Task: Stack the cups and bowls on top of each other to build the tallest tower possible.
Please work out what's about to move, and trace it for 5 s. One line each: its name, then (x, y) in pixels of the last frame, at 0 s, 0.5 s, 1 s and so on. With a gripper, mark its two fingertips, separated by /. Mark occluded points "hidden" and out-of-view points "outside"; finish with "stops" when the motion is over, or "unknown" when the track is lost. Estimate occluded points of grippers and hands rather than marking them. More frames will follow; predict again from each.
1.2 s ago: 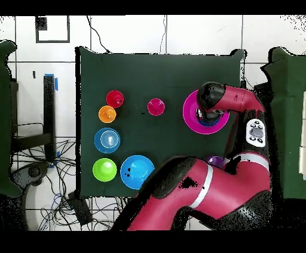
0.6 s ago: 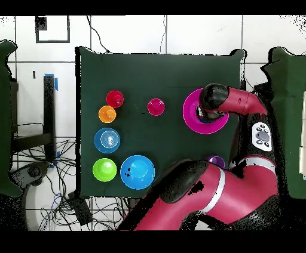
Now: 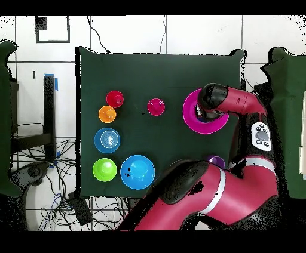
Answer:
robot gripper: (197, 109)/(207, 110) (195, 107)/(205, 108) (194, 103)/(205, 104) (196, 97)/(209, 99) (195, 91)/(208, 93) (182, 87)/(196, 88) (164, 87)/(178, 86) (151, 91)/(165, 89) (140, 95)/(154, 94) (139, 107)/(153, 106) (137, 121)/(151, 120)

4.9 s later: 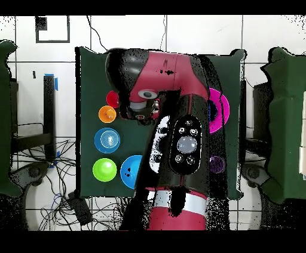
robot gripper: (138, 120)/(152, 120) (131, 123)/(144, 123) (129, 126)/(142, 126) (130, 133)/(143, 133) (136, 140)/(148, 140) (145, 144)/(157, 145) (153, 148)/(164, 149) (154, 156)/(164, 158) (149, 164)/(159, 167) (149, 167)/(158, 169) (149, 168)/(158, 170)

